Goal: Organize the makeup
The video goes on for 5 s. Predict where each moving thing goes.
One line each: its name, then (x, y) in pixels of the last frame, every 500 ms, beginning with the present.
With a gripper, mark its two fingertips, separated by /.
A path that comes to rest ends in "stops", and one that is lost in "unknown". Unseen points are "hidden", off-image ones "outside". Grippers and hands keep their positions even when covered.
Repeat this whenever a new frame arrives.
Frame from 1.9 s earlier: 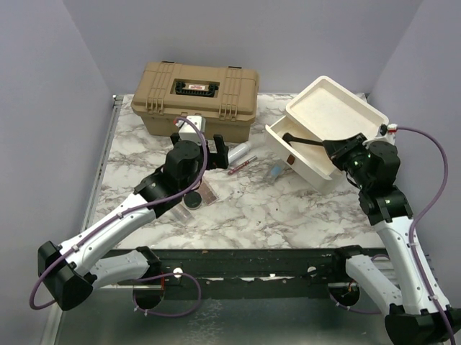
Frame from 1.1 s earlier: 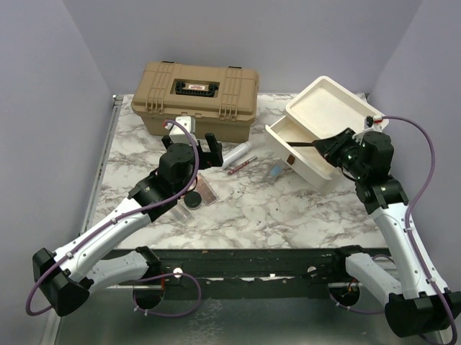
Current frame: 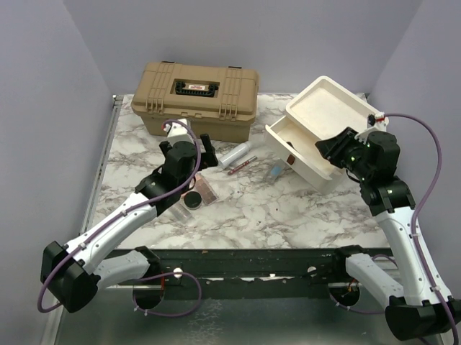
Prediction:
robot's left gripper: (186, 152)/(213, 148) (181, 168)/(203, 160) (181, 174)/(199, 164) (182, 171)/(198, 159) (181, 165)/(196, 154) (185, 159)/(196, 151) (187, 161)/(191, 157) (184, 163)/(194, 156) (189, 154)/(197, 148) (188, 155)/(195, 150) (188, 155)/(193, 152)
robot's right gripper: (318, 142)/(324, 145) (313, 139)/(323, 142) (306, 135)/(325, 138) (314, 132)/(331, 139) (316, 136)/(333, 145) (316, 138)/(335, 147) (317, 140)/(336, 149) (319, 142)/(339, 152) (319, 145)/(339, 155) (320, 146)/(340, 156) (322, 148)/(342, 158)

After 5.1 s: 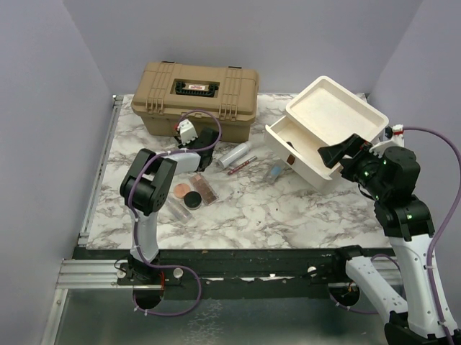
large black powder brush: (194, 151) (194, 152) (193, 152) (194, 155) (199, 158) (214, 158) (252, 171) (268, 178) (270, 178) (271, 178) (274, 175)
robot's left gripper: (189, 155)/(192, 154) (191, 160)/(191, 160) (191, 153)/(191, 153) (191, 157)/(191, 157) (198, 159)/(199, 159) (212, 155)/(212, 155) (251, 176)/(252, 176) (266, 181)/(266, 182) (268, 181)/(268, 182) (270, 183)/(270, 183) (267, 179)/(270, 184)
robot's right gripper: (322, 148)/(342, 159) (321, 150)/(341, 161) (318, 150)/(338, 161) (311, 151)/(330, 157) (304, 154)/(322, 157) (298, 153)/(313, 154) (290, 156)/(301, 157) (289, 159)/(294, 160) (289, 163)/(292, 164) stops

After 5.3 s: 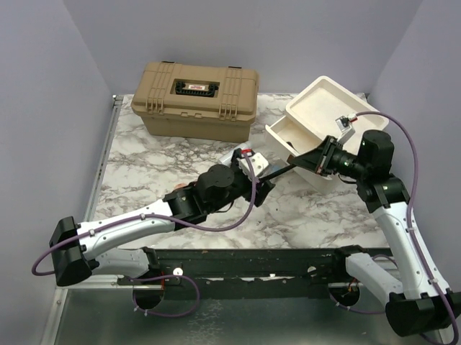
large black powder brush: (275, 174) (300, 140) (306, 140) (308, 139) (305, 144) (304, 152) stops
robot's left gripper: (257, 164)/(275, 184) (235, 154)/(261, 169) (232, 159)/(259, 172) (231, 160)/(257, 171) (227, 160)/(254, 169) (232, 161)/(258, 170) (248, 160)/(273, 168) (267, 157)/(290, 164) (279, 158)/(297, 164) (288, 161)/(295, 164) (291, 159)/(296, 161)
robot's right gripper: (294, 160)/(294, 160) (326, 136)/(327, 137) (330, 139)/(331, 140) (330, 139)/(330, 141) (324, 136)/(328, 144) (316, 133)/(327, 139) (312, 128)/(333, 133) (305, 129)/(326, 132) (301, 128)/(323, 131) stops

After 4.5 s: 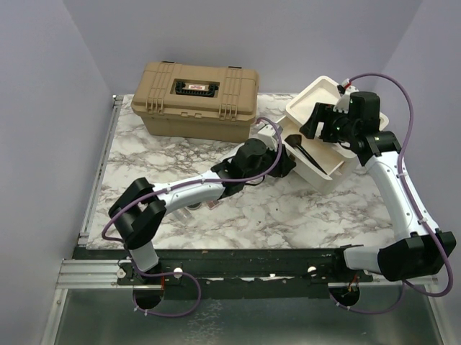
cream drawer with brown tab: (306, 151) (309, 149) (314, 146) (321, 142) (325, 141) stops
robot's left gripper: (288, 161)/(295, 164) (291, 159)/(297, 161) (294, 158)/(299, 160) (307, 148)/(312, 149) (302, 158)/(312, 160) (295, 158)/(306, 161) (298, 159)/(306, 163) (304, 158)/(307, 159) (304, 159)/(304, 159) (302, 159)/(309, 162) (302, 159)/(310, 162)

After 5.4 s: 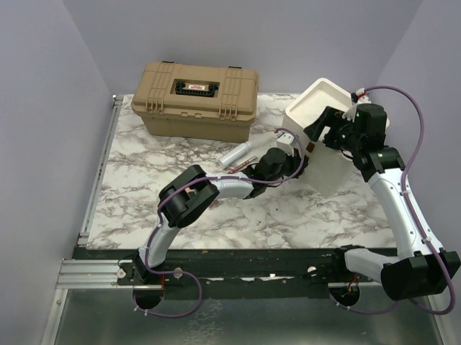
robot's left gripper: (303, 162)/(305, 162) (304, 162)/(304, 163) (298, 162)/(310, 166) (305, 164)/(305, 164) (303, 164)/(303, 164) (304, 159)/(306, 160) (304, 155)/(305, 156) (298, 161)/(298, 161) (295, 163)/(295, 163) (296, 155)/(306, 158) (297, 160)/(305, 161)

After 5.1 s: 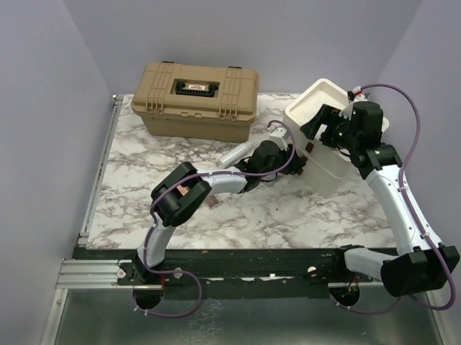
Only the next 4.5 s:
cream drawer with brown tab: (317, 156) (317, 156) (318, 155) (318, 155) (313, 160) (308, 164) (306, 166) stops
robot's left gripper: (297, 161)/(304, 162) (299, 161)/(305, 162) (302, 161)/(302, 161) (301, 165)/(301, 165) (296, 169)/(296, 169) (289, 174)/(289, 174) (287, 175)/(287, 175) (284, 176)/(284, 176) (282, 174)/(284, 175) (276, 172)/(288, 176)
robot's right gripper: (302, 128)/(322, 134) (302, 128)/(322, 134) (302, 128)/(322, 135) (302, 128)/(322, 135) (302, 128)/(322, 135) (303, 129)/(323, 135) (306, 131)/(327, 136) (310, 133)/(332, 138) (320, 130)/(345, 131) (319, 142)/(343, 139)

